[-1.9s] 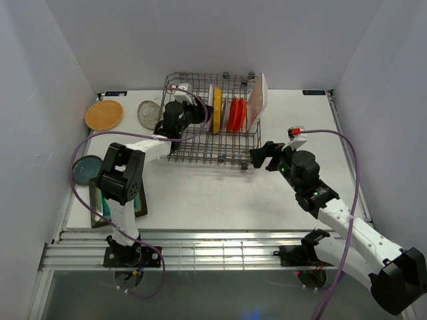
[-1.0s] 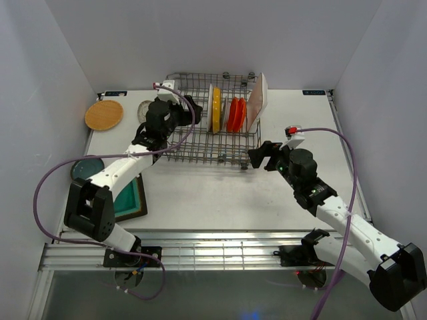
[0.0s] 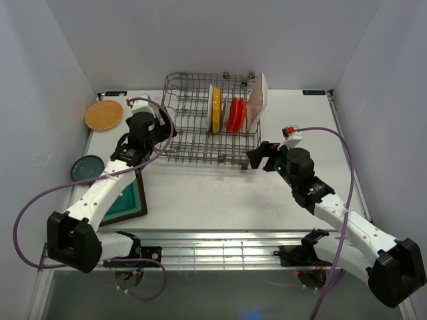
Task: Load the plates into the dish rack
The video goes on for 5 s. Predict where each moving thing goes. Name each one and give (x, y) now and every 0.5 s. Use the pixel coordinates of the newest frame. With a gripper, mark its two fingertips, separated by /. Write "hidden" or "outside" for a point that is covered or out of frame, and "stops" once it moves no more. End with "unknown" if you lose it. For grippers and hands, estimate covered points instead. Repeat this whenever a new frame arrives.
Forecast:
speckled beige plate: (151, 115) (151, 115) (151, 115) (151, 115) (151, 115) (151, 115) (151, 115) (152, 115) (152, 115) (144, 119) (138, 116)
robot's left gripper: (150, 129)/(171, 124) (127, 136)/(142, 123) (123, 145)/(133, 131) (125, 128)/(133, 115) (136, 128)/(145, 117) (139, 126)/(146, 117) (141, 124)/(146, 116) (142, 123)/(146, 118) (144, 122)/(144, 122) (137, 127)/(137, 127) (130, 127)/(130, 127)

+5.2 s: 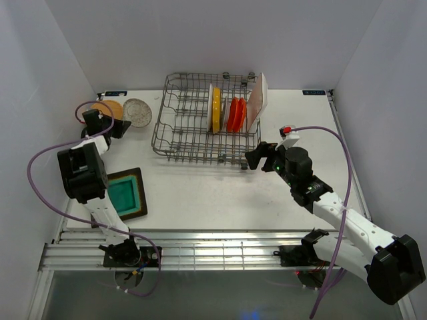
speckled beige plate: (137, 113) (146, 102) (162, 96) (202, 106) (238, 115) (252, 124) (262, 132) (268, 139) (268, 142) (269, 141) (272, 131)
robot's left gripper: (129, 123)/(129, 123) (124, 110)/(124, 110) (153, 103)/(153, 103) (189, 106)/(189, 106) (223, 118)/(223, 118) (236, 126)/(236, 126) (247, 134)/(247, 134) (253, 142)/(253, 142) (251, 140)/(255, 140) (239, 131)/(250, 133) (236, 119)/(250, 129)
robot's right gripper: (246, 153)/(264, 152) (245, 154)/(264, 152) (243, 153)/(262, 150) (247, 148)/(267, 144) (251, 146)/(270, 143) (261, 143)/(279, 143) (270, 141)/(283, 143) (278, 141)/(279, 141) (277, 144)/(278, 144) (279, 147)/(280, 147) (283, 125)/(284, 126)

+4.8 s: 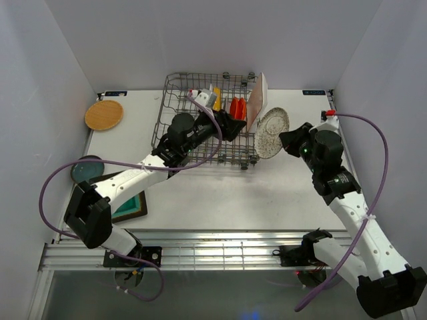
speckled beige plate: (272, 133) (272, 127) (270, 127) (266, 132) (261, 136) (255, 137) (242, 134) (217, 126) (192, 118) (185, 114) (197, 108)
robot's left gripper: (232, 116)/(246, 122) (245, 131)/(259, 149) (256, 146)/(264, 165) (255, 148)/(261, 162) (258, 152)/(259, 155) (256, 149)/(258, 151) (247, 141)/(249, 143) (179, 94)/(182, 94) (177, 99)/(179, 100) (180, 105)/(182, 105) (192, 98)/(194, 99)
robot's right gripper: (282, 134)/(283, 134) (283, 124)/(284, 125) (281, 127)/(282, 128) (278, 132)/(279, 133) (272, 138)/(273, 139) (266, 130)/(275, 136) (276, 132)/(287, 137) (278, 147)/(290, 151) stops

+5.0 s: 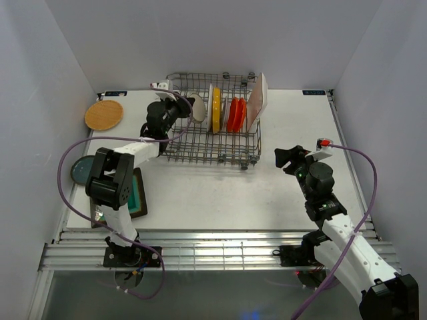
speckled beige plate: (197, 108) (197, 108) (199, 113) (202, 116) hidden hidden hidden (205, 119) stops
robot's left gripper: (192, 98)/(194, 98) (194, 98)/(196, 98) (196, 103)/(198, 103) (200, 104)/(202, 104) (203, 105)/(206, 105) (206, 105)/(214, 106) (204, 104)/(213, 105) (192, 98)/(208, 98) (154, 105)/(172, 100) (130, 120)/(144, 108) (119, 139)/(124, 124)

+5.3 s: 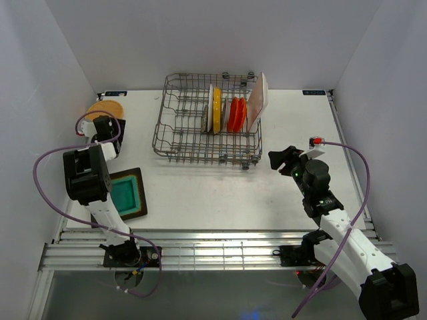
round woven wicker plate: (104, 115) (104, 115) (104, 115) (105, 112) (106, 111) (109, 109) (114, 107) (113, 93) (128, 87) (161, 90) (182, 100)
robot's left gripper: (119, 136)/(122, 121) (115, 137)/(114, 123) (112, 129)/(110, 116) (111, 123)/(110, 118) (111, 121)/(111, 120) (115, 121)/(115, 120) (117, 120)/(117, 119) (115, 107)/(115, 106) (121, 102)/(121, 101) (157, 110)/(156, 110) (175, 124)/(175, 123)
robot's right gripper: (270, 152)/(282, 154) (270, 152)/(282, 154) (269, 154)/(279, 156) (269, 153)/(279, 155) (269, 153)/(279, 155) (269, 153)/(280, 156) (269, 153)/(279, 154) (268, 153)/(279, 155) (263, 156)/(272, 156) (261, 154)/(272, 153) (258, 155)/(274, 152)

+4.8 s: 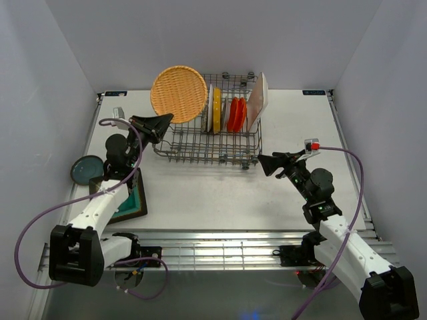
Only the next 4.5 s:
round woven wicker plate: (179, 94) (187, 112) (197, 122) (215, 126) (226, 134) (238, 141) (242, 144) (247, 141) (257, 135) (261, 131)
robot's left gripper: (171, 115)/(171, 114) (179, 130)/(179, 129) (187, 137)/(187, 137) (201, 140)/(202, 139) (212, 147)/(212, 147) (223, 154)/(223, 154) (225, 154)/(225, 153) (222, 151)/(225, 147) (212, 141)/(219, 139) (198, 126)/(209, 131)
robot's right gripper: (259, 154)/(273, 152) (258, 155)/(272, 151) (249, 147)/(261, 145) (246, 152)/(256, 149) (249, 152)/(259, 149) (250, 151)/(257, 149) (255, 149)/(256, 149) (258, 150)/(259, 150) (268, 150)/(268, 150) (277, 131)/(278, 131)

